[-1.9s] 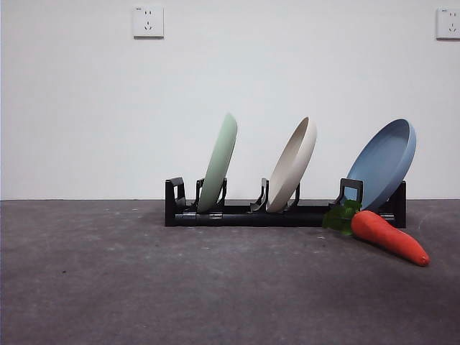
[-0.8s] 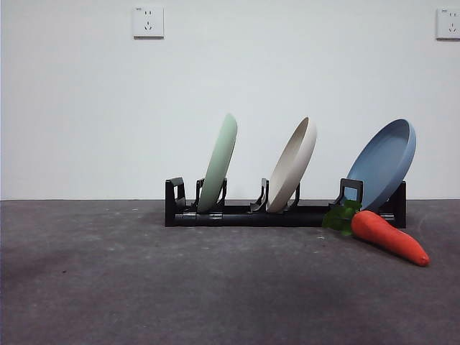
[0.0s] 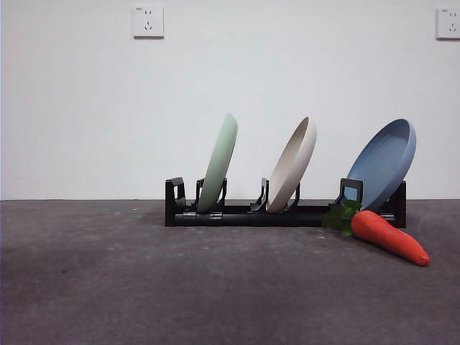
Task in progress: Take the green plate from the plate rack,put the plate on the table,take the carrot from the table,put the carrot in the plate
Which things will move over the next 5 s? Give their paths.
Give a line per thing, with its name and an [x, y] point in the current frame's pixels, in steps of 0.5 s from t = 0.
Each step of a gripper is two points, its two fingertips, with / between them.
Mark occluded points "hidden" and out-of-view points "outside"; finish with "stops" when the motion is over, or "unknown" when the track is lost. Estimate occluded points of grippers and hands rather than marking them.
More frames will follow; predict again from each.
green plate: [218, 162] [218, 162] [218, 162] [218, 162] [218, 162] [218, 162] [212, 104] [204, 95] [218, 161] [246, 232] [251, 247]
left gripper: outside outside [160, 63]/[203, 32] [198, 133]/[240, 122] [204, 158]/[245, 152] [218, 151]/[236, 150] [216, 81]/[224, 81] [211, 78]/[217, 82] [225, 163]/[229, 171] [251, 241]/[258, 259] [252, 172]/[279, 195]

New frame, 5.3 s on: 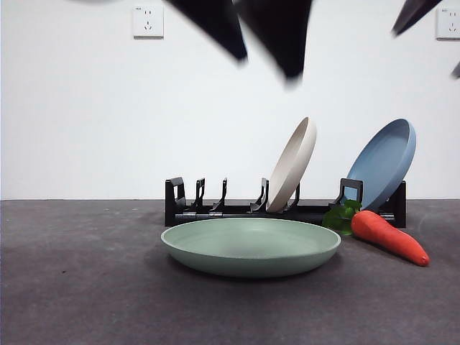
orange carrot with green leaves: [377, 233] [377, 233] [378, 232] [311, 197] [255, 214] [245, 231] stops
right gripper: [394, 34]/[452, 76] [357, 215]/[417, 223] [362, 232]/[387, 227] [296, 196]/[322, 193] [243, 216]/[271, 211] [244, 161]/[299, 170] outside outside outside outside outside

